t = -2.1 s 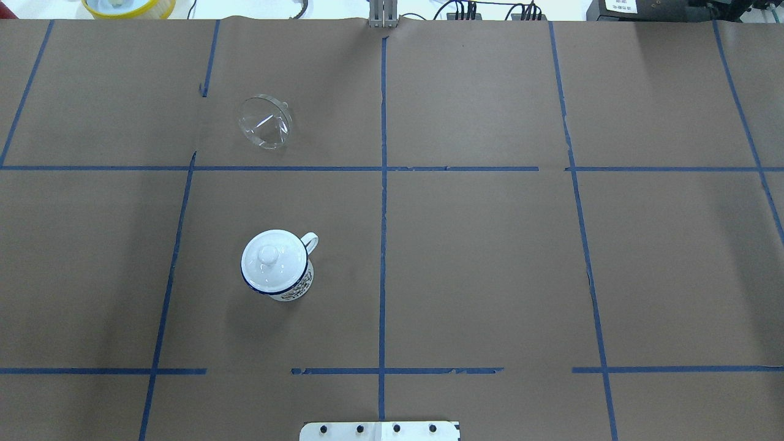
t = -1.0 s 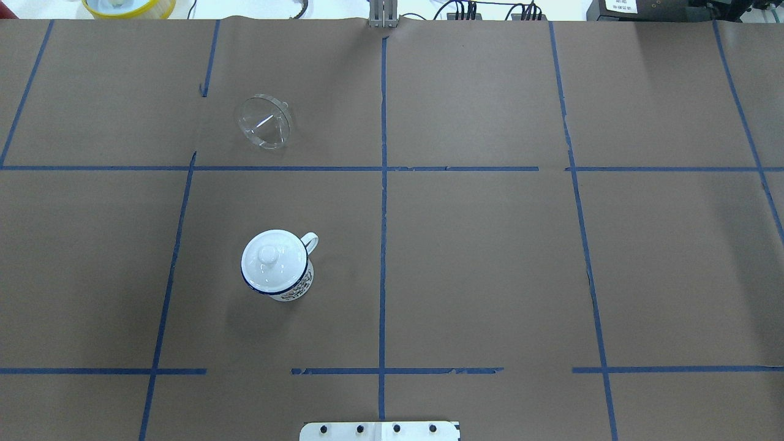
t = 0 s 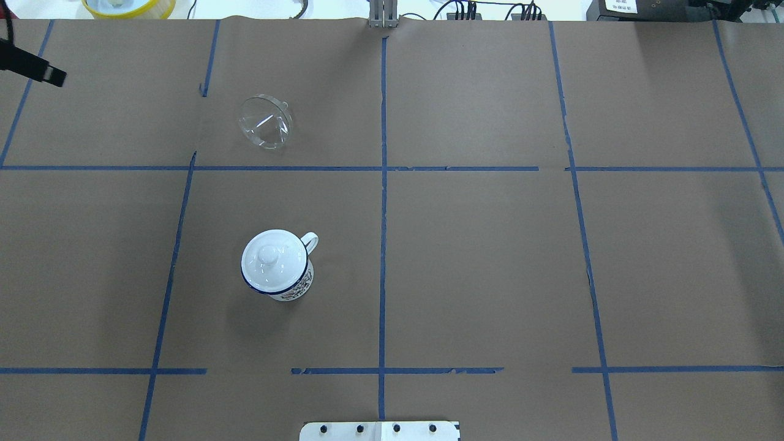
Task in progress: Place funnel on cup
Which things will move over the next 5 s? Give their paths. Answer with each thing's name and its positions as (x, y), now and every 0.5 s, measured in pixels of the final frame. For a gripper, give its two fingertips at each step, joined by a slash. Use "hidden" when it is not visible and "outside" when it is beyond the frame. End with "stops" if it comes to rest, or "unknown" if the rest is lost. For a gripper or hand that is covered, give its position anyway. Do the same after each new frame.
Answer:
robot's left gripper: (64, 82)/(115, 99) (152, 156)/(205, 160) (208, 212)/(266, 213) (240, 238)/(294, 234) (243, 245)/(294, 241) (250, 252)/(292, 249) (255, 255)/(290, 253) (257, 255)/(287, 254) (252, 258)/(281, 256) (257, 259)/(278, 257) (252, 257)/(273, 256)

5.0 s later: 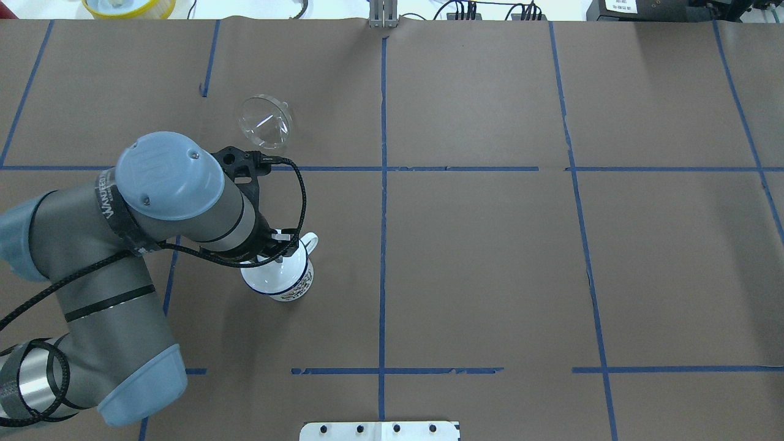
white round lid: (271, 261) (219, 243) (207, 247) (196, 251) stops
robot's left gripper: (252, 257)/(273, 256) (198, 239)/(220, 241) (176, 247)/(195, 249) (183, 248)/(200, 251) (178, 246)/(214, 251) (170, 193)/(218, 192) (205, 131)/(245, 104) (256, 134)/(281, 99) (271, 132)/(294, 98) (277, 118)/(288, 103) (280, 93)/(282, 90)

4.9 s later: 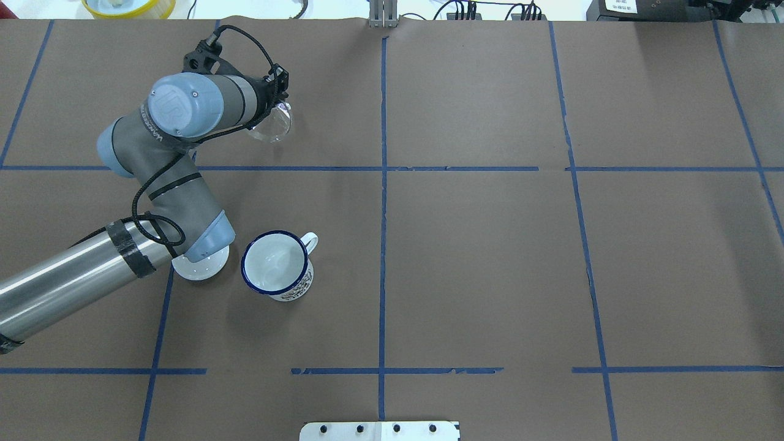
clear glass funnel: (267, 118) (250, 114) (220, 147) (223, 216) (233, 249) (247, 251) (260, 257) (271, 259) stops
robot's left gripper: (281, 100)/(283, 97) (267, 90)/(269, 87) (241, 112)/(244, 108) (259, 206)/(263, 204) (270, 241)/(275, 240) (281, 244)/(286, 243) (289, 255)/(293, 255) (293, 254)/(297, 254) (288, 246)/(300, 245) (270, 239)/(323, 236) (261, 201)/(319, 203)

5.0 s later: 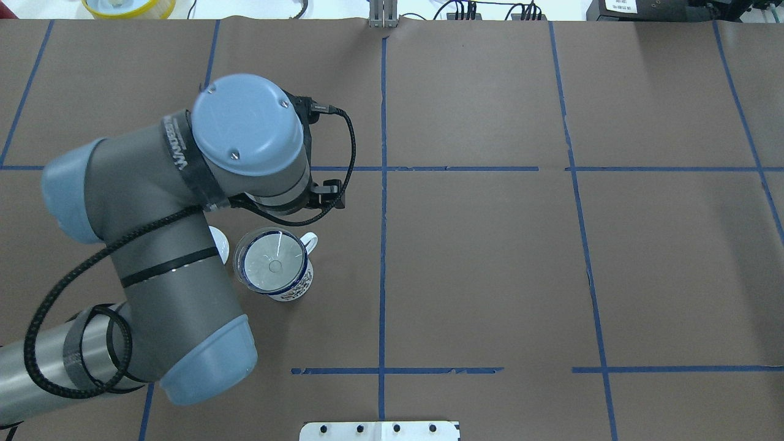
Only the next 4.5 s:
robot's left gripper: (261, 201)/(319, 203) (179, 107)/(236, 117) (5, 52)/(59, 66) outside outside stops

